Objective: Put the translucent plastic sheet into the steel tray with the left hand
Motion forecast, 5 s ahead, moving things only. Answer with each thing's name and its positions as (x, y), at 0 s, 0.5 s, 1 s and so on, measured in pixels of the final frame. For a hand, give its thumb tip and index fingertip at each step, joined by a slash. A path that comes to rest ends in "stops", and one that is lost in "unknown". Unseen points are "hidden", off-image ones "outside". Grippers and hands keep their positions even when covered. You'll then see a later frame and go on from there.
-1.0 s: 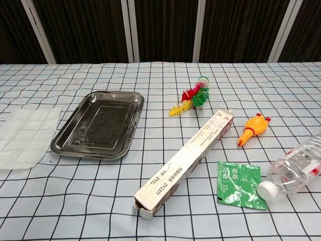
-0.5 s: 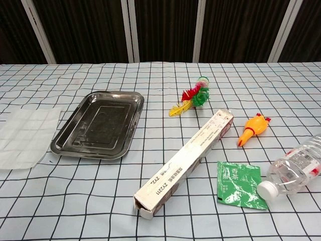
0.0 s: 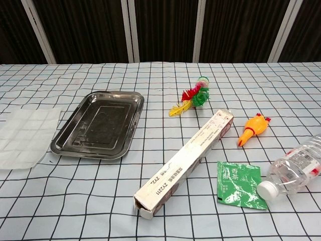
translucent plastic sheet: (20, 137) (20, 137) (20, 137) (20, 137) (20, 136) (20, 137) (20, 136) (21, 135) (24, 131) (25, 129) (27, 120)
left robot hand: outside (0, 168)/(3, 119) (1, 177)/(23, 124) (4, 180)/(32, 126) (3, 176)/(31, 123) (2, 175)/(28, 120) (0, 177)/(24, 123) (0, 171)/(21, 123) (2, 159)/(14, 136) (2, 155)/(8, 143) (1, 132)/(4, 128)

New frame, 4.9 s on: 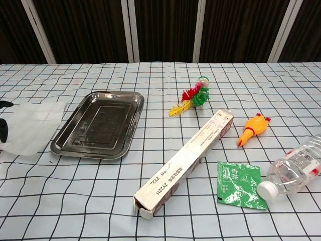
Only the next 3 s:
translucent plastic sheet: (27, 127) (25, 94) (67, 72) (91, 74) (96, 102) (100, 120) (101, 124)
left robot hand: (0, 147)/(3, 142) (7, 71)/(8, 70) (55, 36)/(56, 34) (81, 42)/(82, 40) (77, 93)/(77, 92) (66, 131)/(80, 108) (49, 144)/(79, 105)

